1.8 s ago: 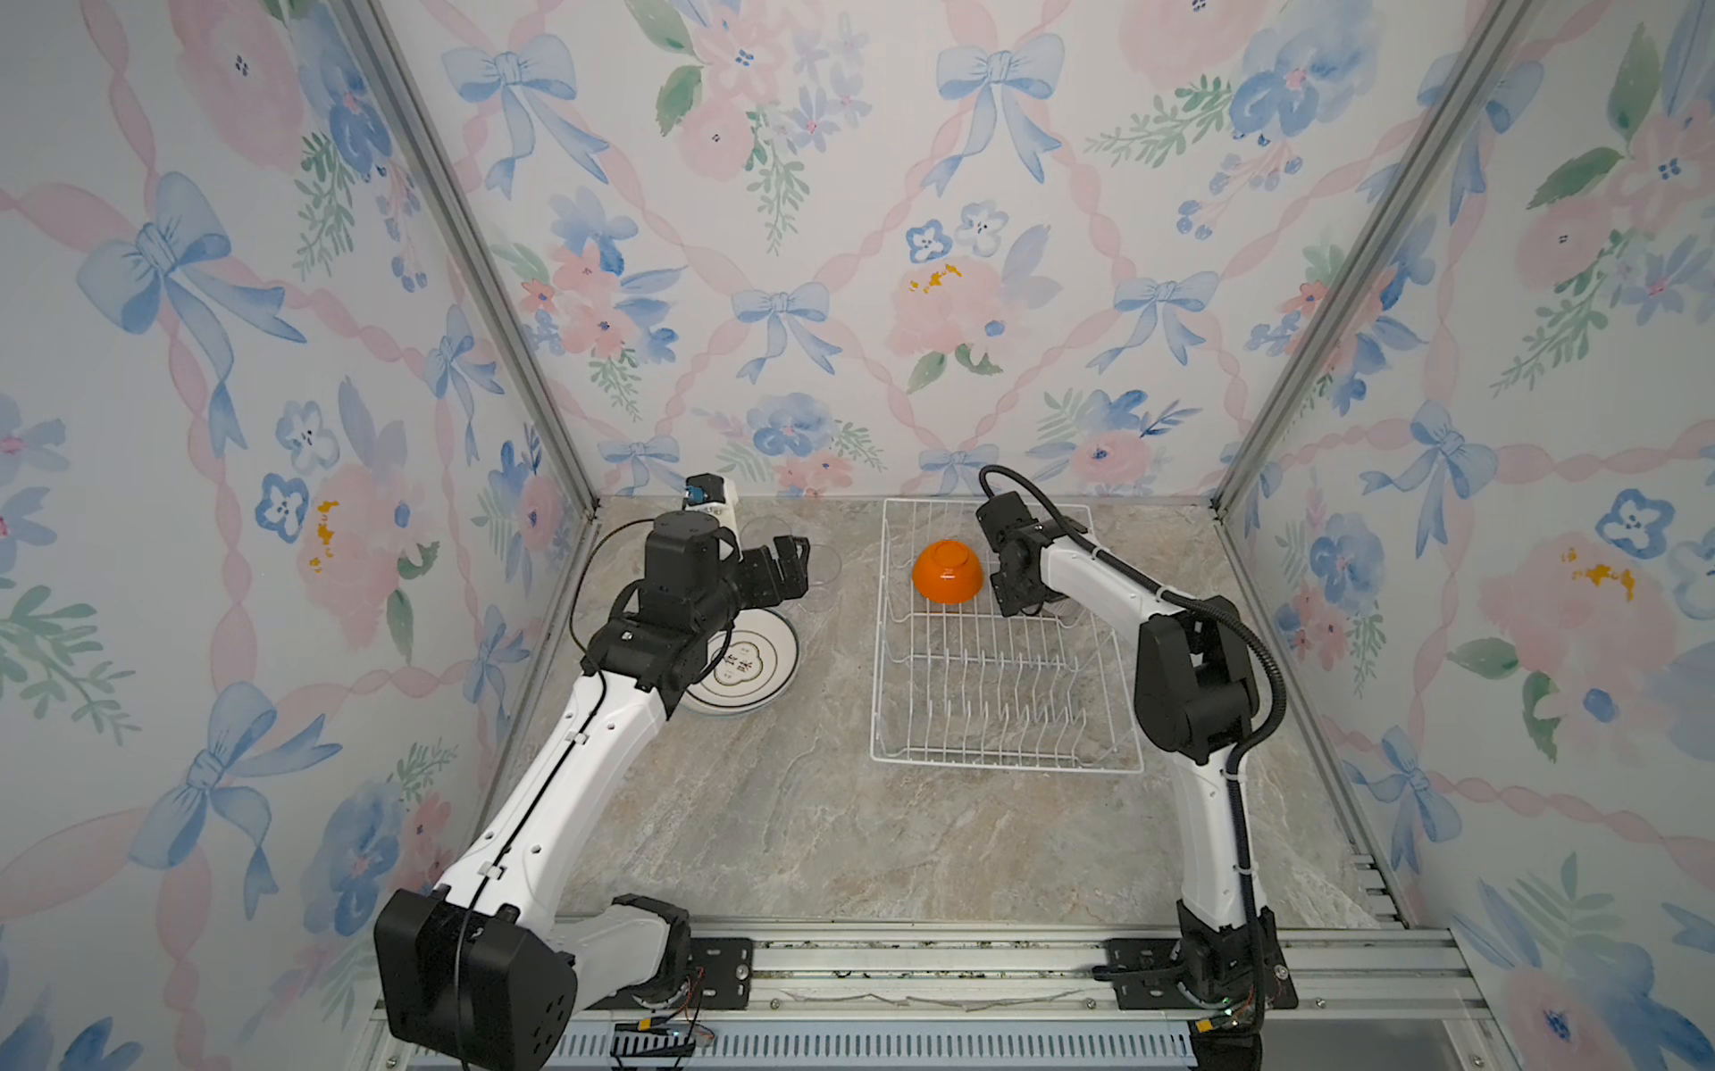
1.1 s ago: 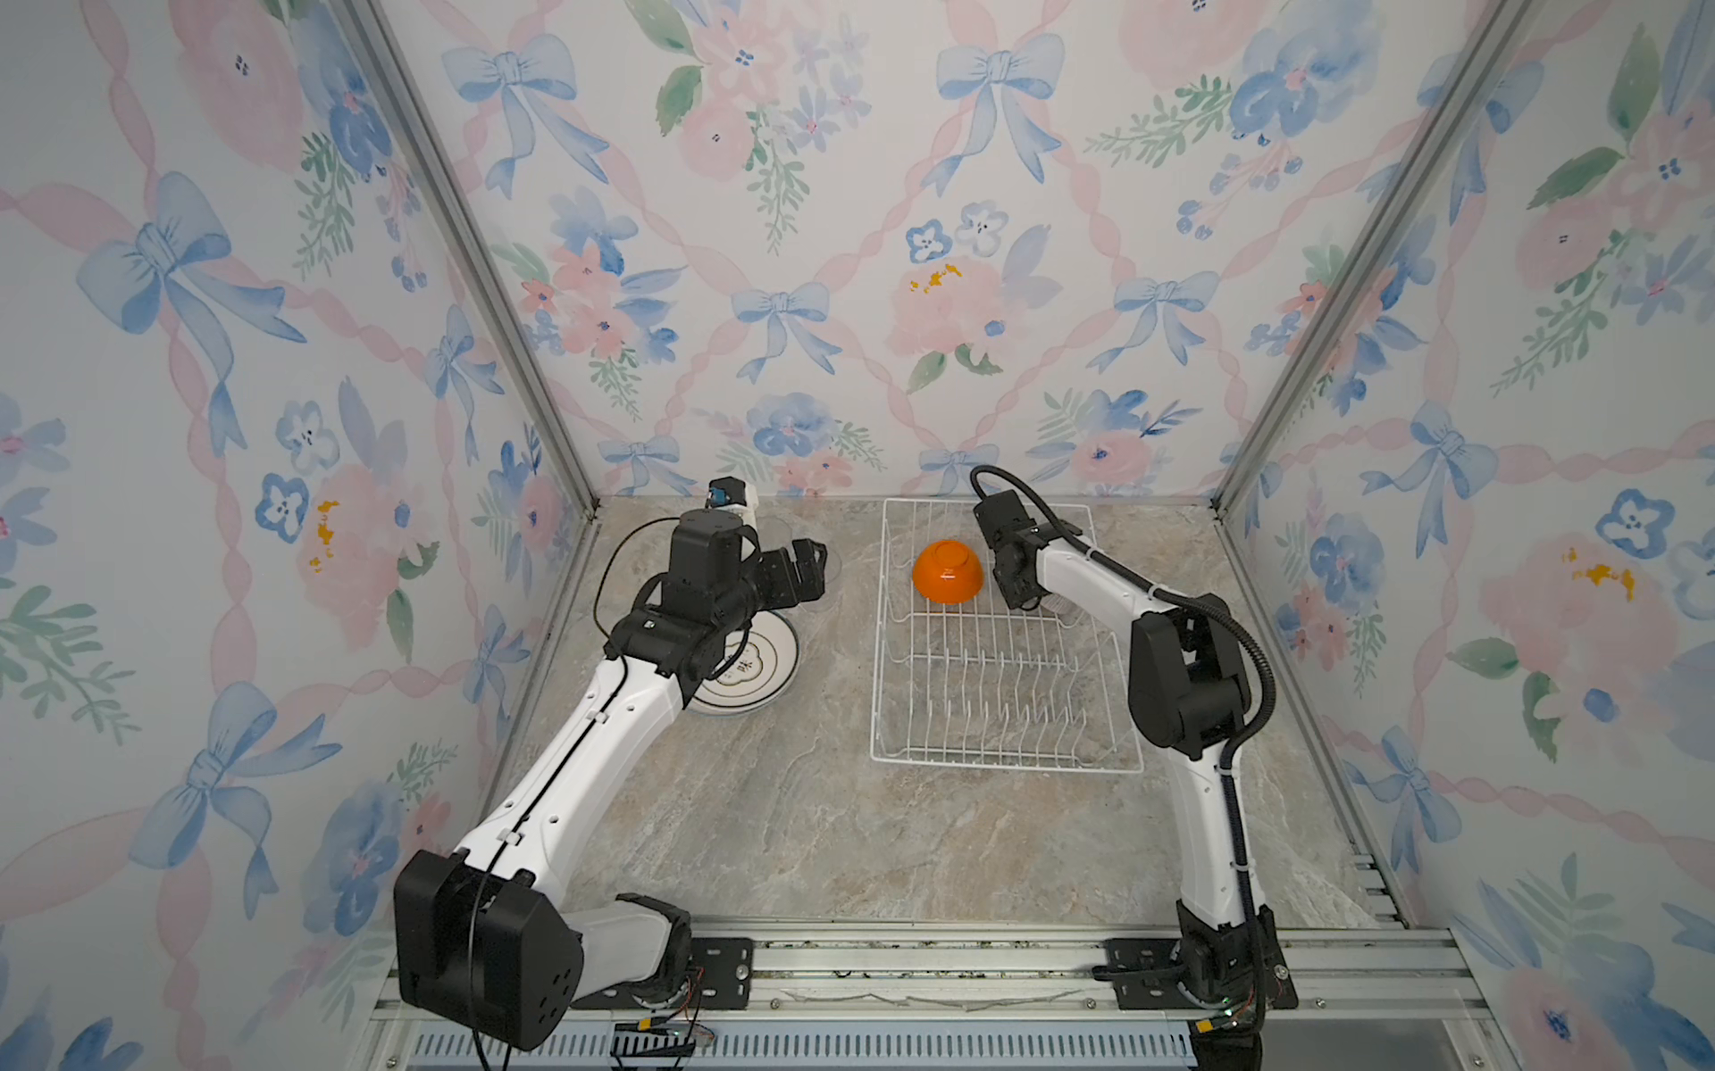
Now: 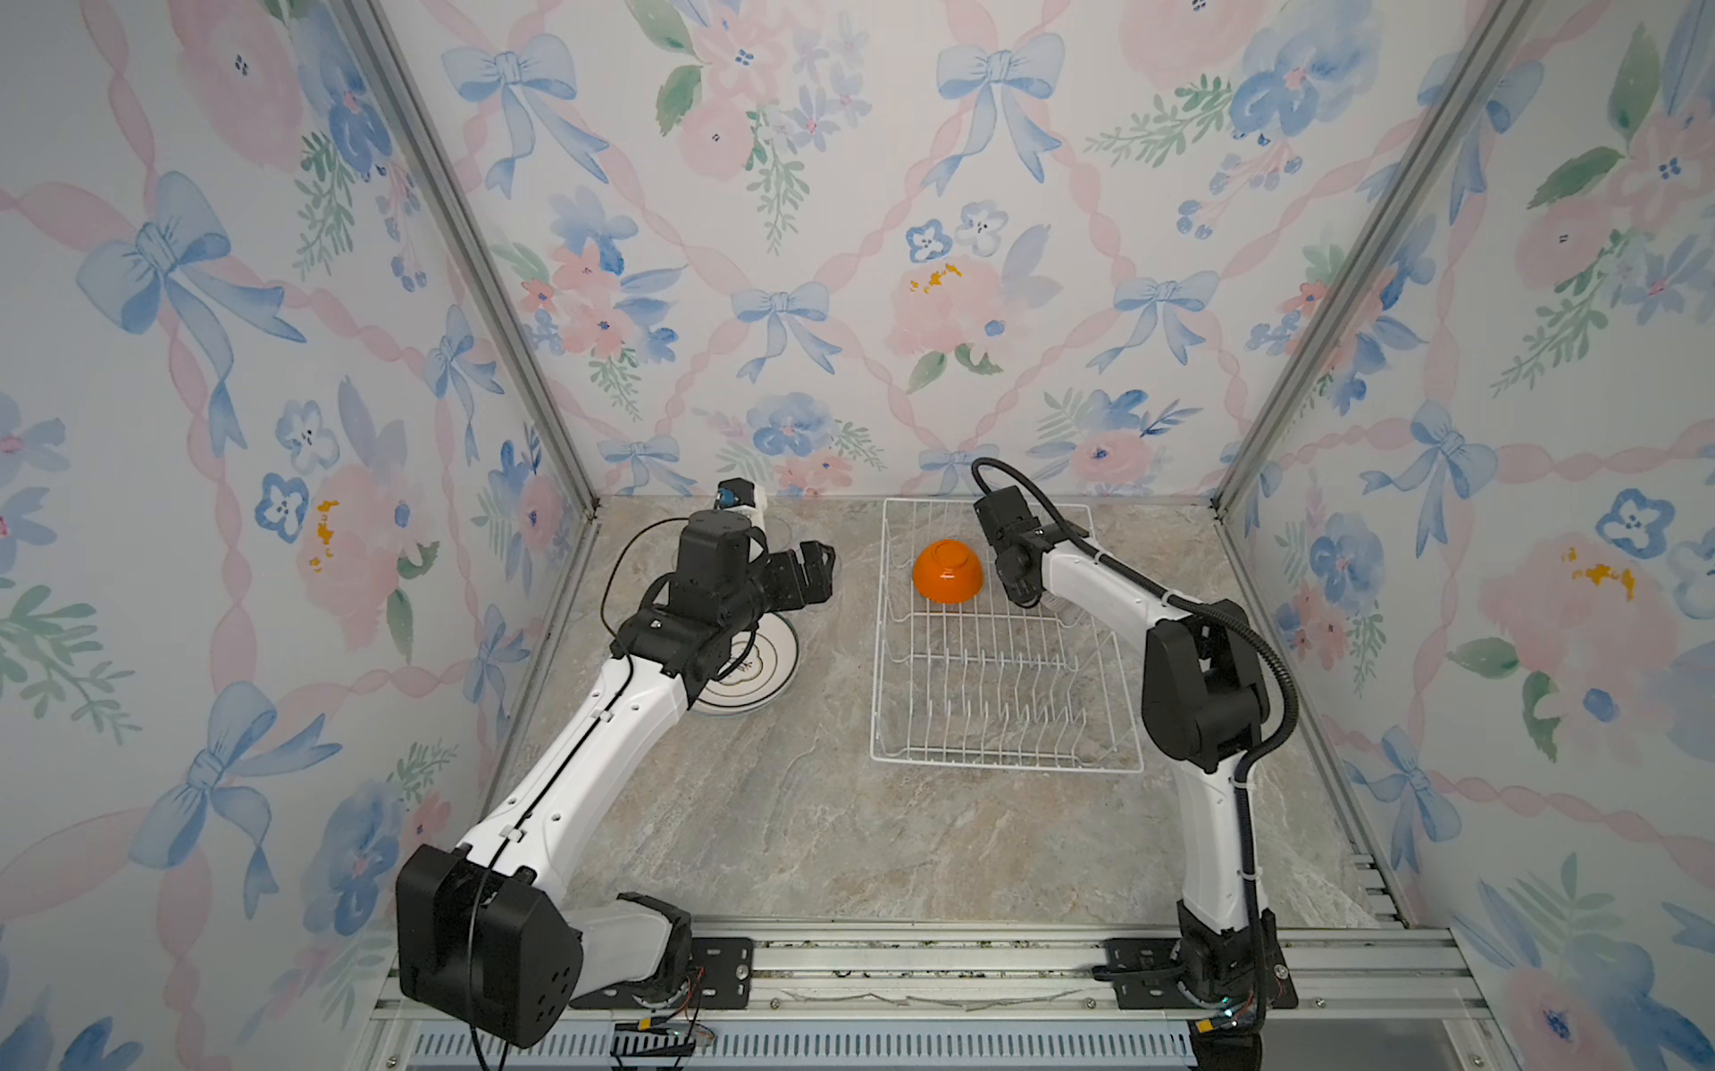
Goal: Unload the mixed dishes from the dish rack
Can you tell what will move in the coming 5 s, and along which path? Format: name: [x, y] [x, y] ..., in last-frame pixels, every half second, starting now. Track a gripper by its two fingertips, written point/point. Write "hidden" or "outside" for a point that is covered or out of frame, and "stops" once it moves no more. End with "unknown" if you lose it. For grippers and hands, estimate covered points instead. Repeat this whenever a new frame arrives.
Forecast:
pink glass bowl: [1040, 586] [1029, 570] [1019, 554] [1007, 537] [993, 516] [984, 502] [972, 499] [965, 507] [968, 515] stops
robot's left gripper: [767, 564]/[833, 554] [785, 563]/[848, 555] [833, 577]/[885, 565] [881, 568]/[926, 553] [925, 557]/[955, 540] [951, 547]/[969, 531] [960, 539]/[970, 527] [954, 531]/[955, 530] stops
robot's right gripper: [1028, 575]/[1067, 560] [1028, 547]/[1074, 538] [1020, 535]/[1065, 540] [1011, 509]/[1046, 526] [1006, 495]/[1034, 516] [1000, 491]/[1025, 512] [983, 496]/[1006, 515] [978, 501]/[1003, 515] [985, 498]/[1013, 516] [993, 497]/[1028, 517] [995, 491]/[1035, 515]

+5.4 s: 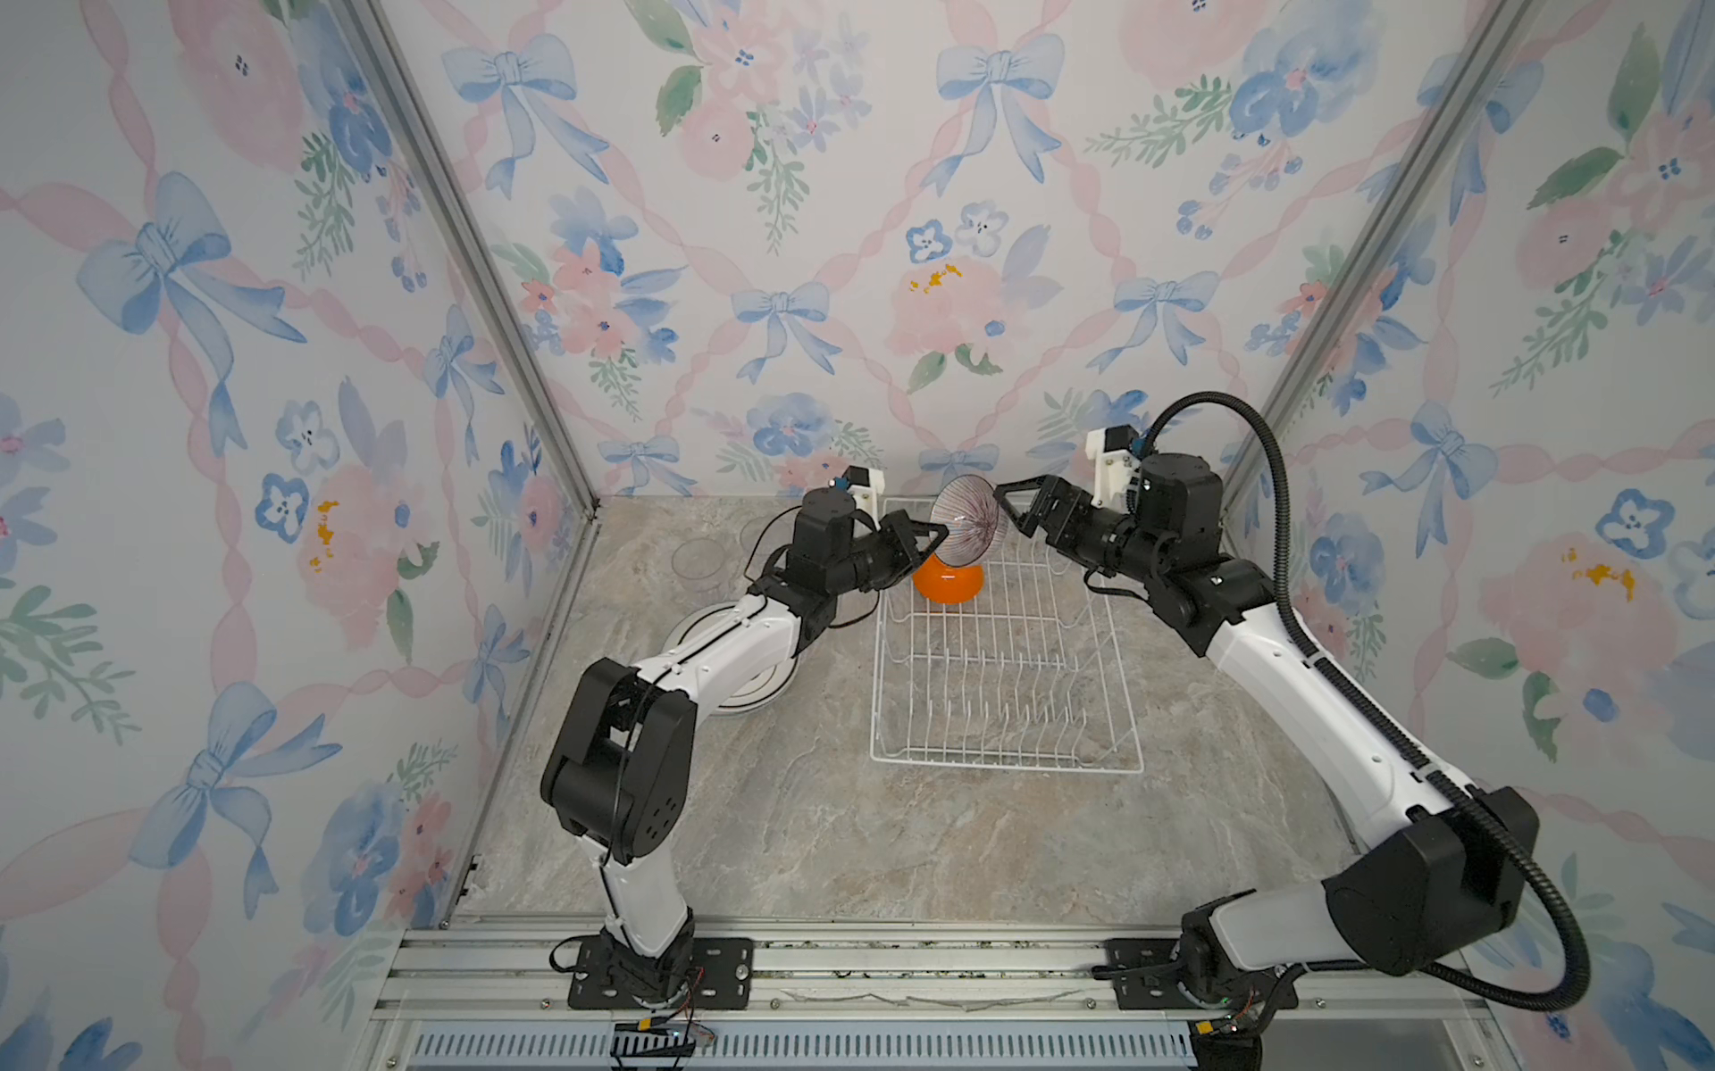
pink glass bowl: [965, 519] [957, 514] [892, 514] [809, 554] [822, 601] [833, 645] stops
robot's left gripper: [944, 534]/[945, 533] [934, 527]/[935, 526] [869, 529]/[870, 528] [776, 564]/[778, 564] [785, 633]/[787, 632] [793, 648]/[795, 648] [795, 652]/[797, 652] [801, 650]/[803, 649] [802, 644]/[809, 643] [774, 635]/[835, 628] [762, 610]/[827, 604]
robot's right gripper: [996, 491]/[1036, 515] [997, 491]/[1038, 514] [1013, 518]/[1059, 541] [1032, 576]/[1088, 594] [1035, 584]/[1093, 602] [1039, 596]/[1099, 614] [1039, 603]/[1099, 621] [1045, 610]/[1107, 627] [1042, 612]/[1103, 628] [1029, 609]/[1089, 624] [965, 578]/[1020, 588]

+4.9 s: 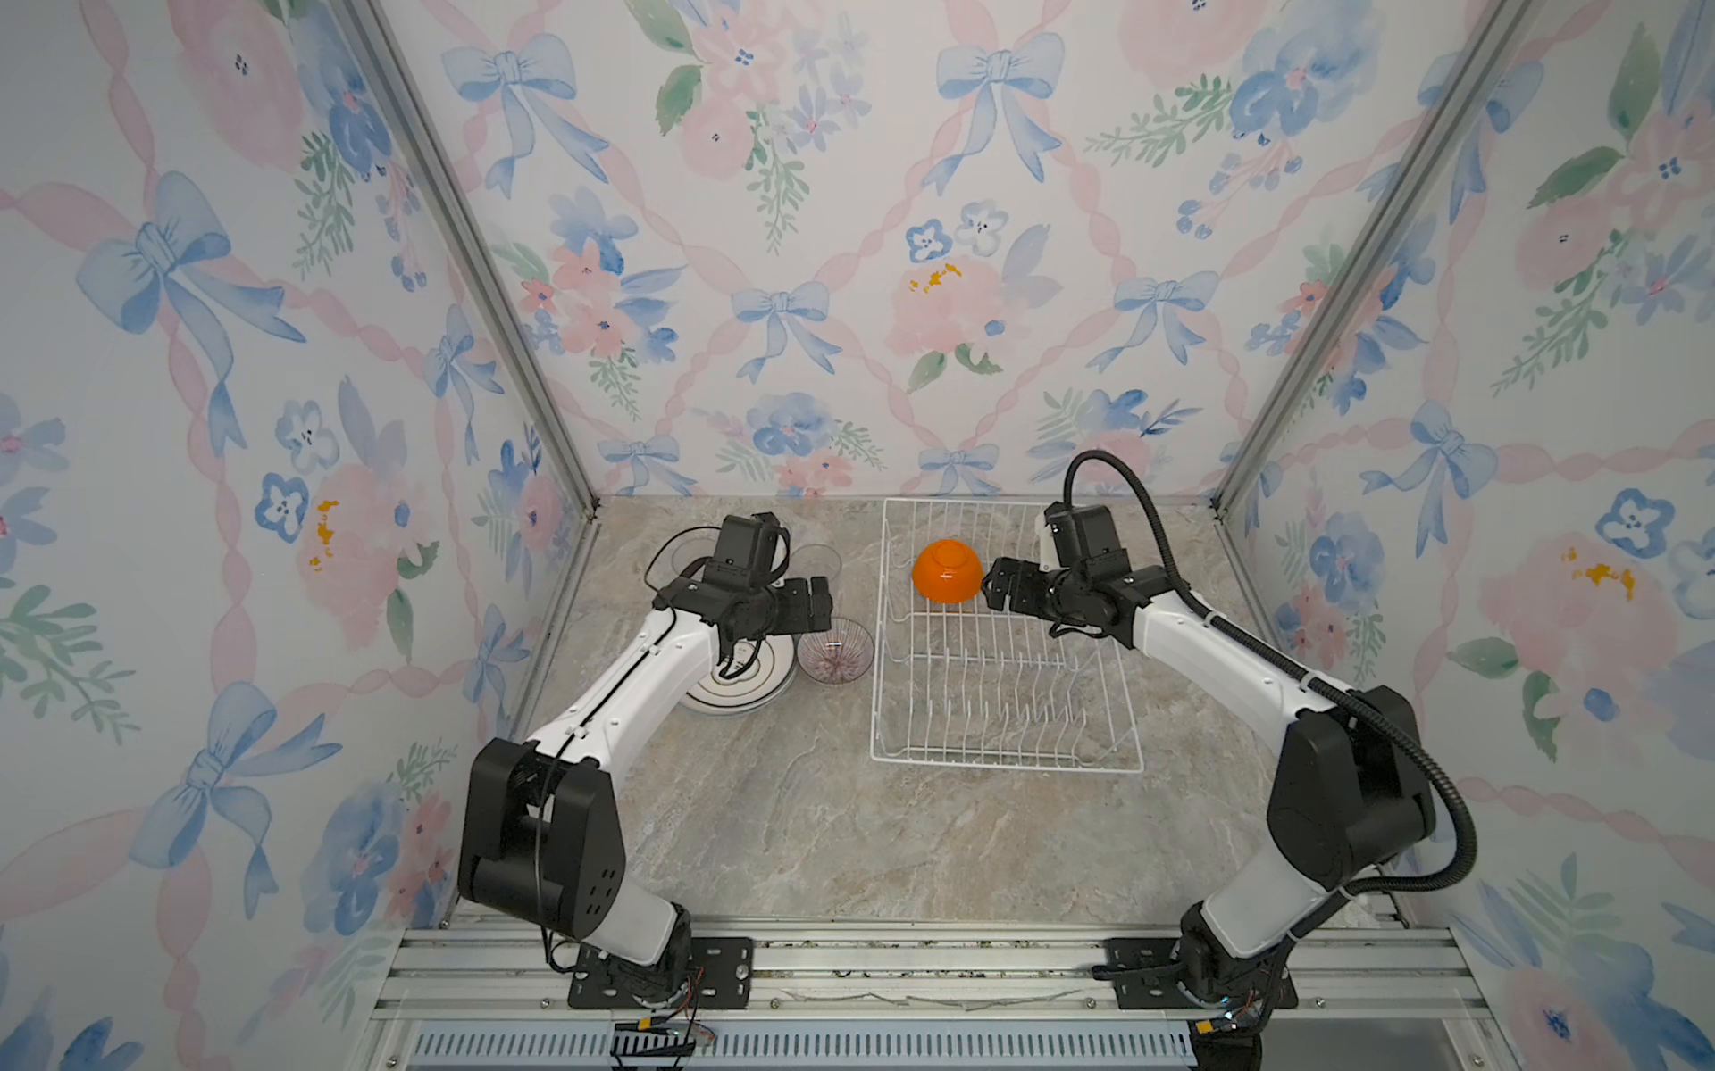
robot's right gripper: [980, 584]/[1037, 596] [931, 568]/[985, 571] [923, 553]/[977, 549] [920, 559]/[972, 552] [911, 569]/[957, 560] [931, 601]/[976, 594] [931, 590]/[984, 592] [928, 567]/[975, 577] stops

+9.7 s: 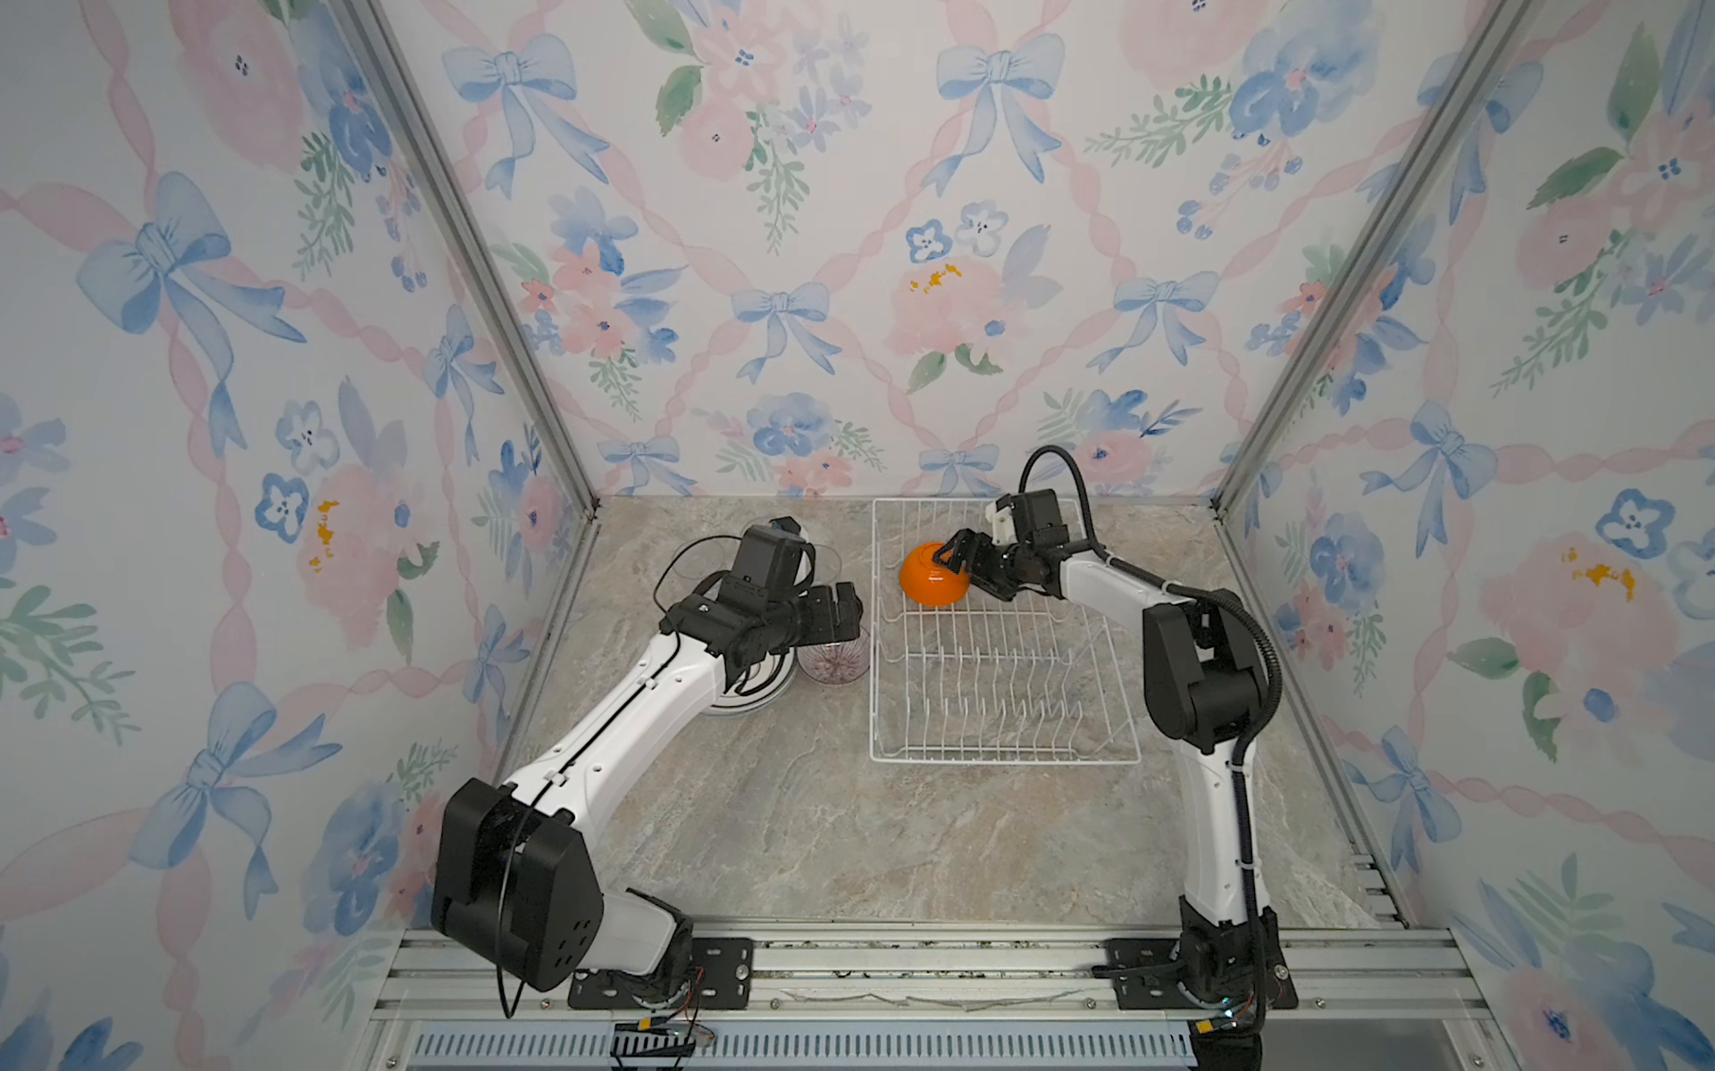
orange bowl with white interior: [935, 576] [932, 572] [935, 572] [943, 580] [953, 580] [959, 562] [971, 533] [970, 516] [961, 503] [955, 494] [939, 506]
robot's left gripper: [795, 618]/[860, 609] [795, 619]/[860, 609] [796, 619]/[861, 609] [797, 620]/[861, 609] [805, 611]/[870, 601] [829, 585]/[891, 575] [879, 553]/[913, 529] [922, 523]/[940, 502] [935, 509]/[946, 491] [946, 491]/[950, 482] [948, 484]/[951, 477]
robot's right gripper: [934, 558]/[969, 579] [934, 557]/[964, 579] [948, 553]/[970, 574] [957, 559]/[980, 578] [968, 565]/[993, 585] [976, 539]/[997, 562] [998, 512]/[1013, 538] [998, 501]/[1005, 529] [995, 484]/[996, 513] [987, 481]/[982, 512] [988, 477]/[982, 513]

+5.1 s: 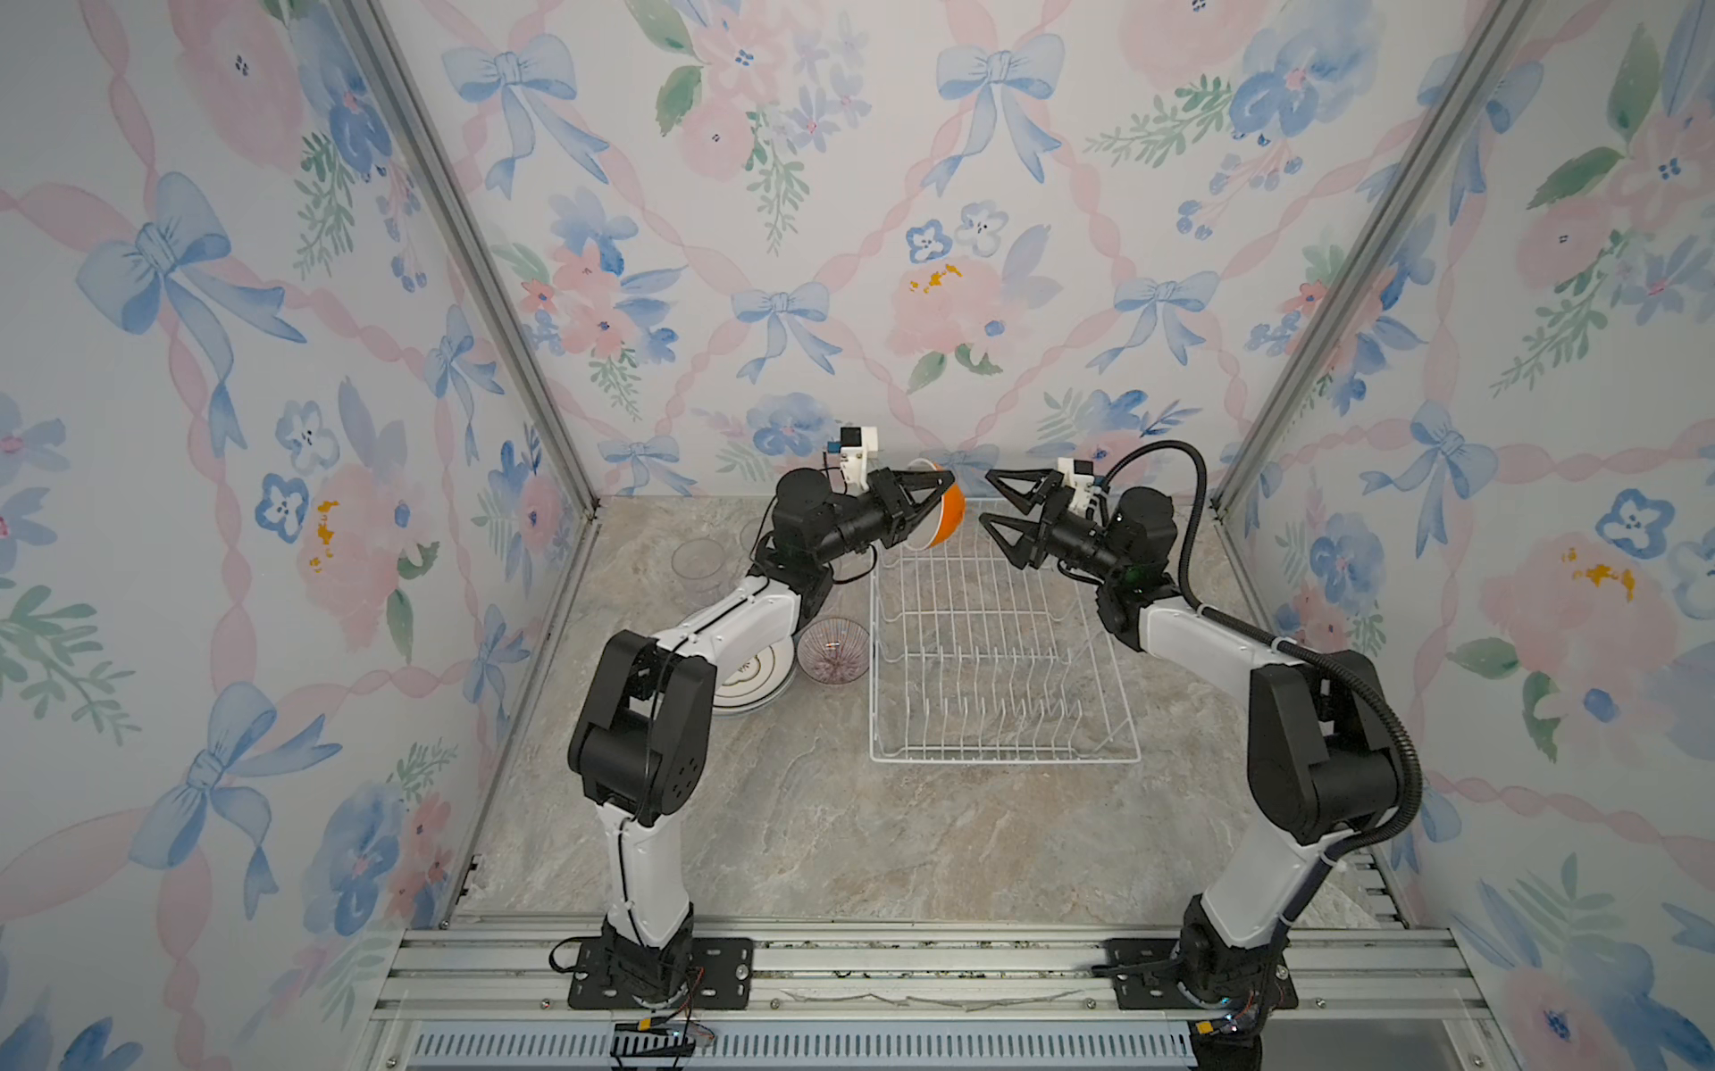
orange bowl with white interior: [935, 509] [951, 506] [936, 516] [910, 519] [837, 567] [811, 629] [822, 645] stops
robot's left gripper: [950, 484]/[951, 481] [947, 489]/[948, 487] [944, 501]/[945, 500] [921, 504]/[923, 503] [840, 533]/[842, 533] [835, 632]/[837, 632] [852, 626]/[854, 626] [848, 632]/[864, 631] [826, 622]/[882, 622] [717, 585]/[786, 577] [656, 632]/[725, 618]
robot's right gripper: [987, 475]/[980, 517] [986, 476]/[980, 519] [988, 491]/[996, 530] [1000, 504]/[1023, 539] [1027, 530]/[1068, 559] [1040, 559]/[1089, 585] [1048, 569]/[1099, 595] [1056, 573]/[1107, 600] [1067, 571]/[1119, 598] [1134, 581]/[1202, 606] [1181, 633]/[1253, 665]

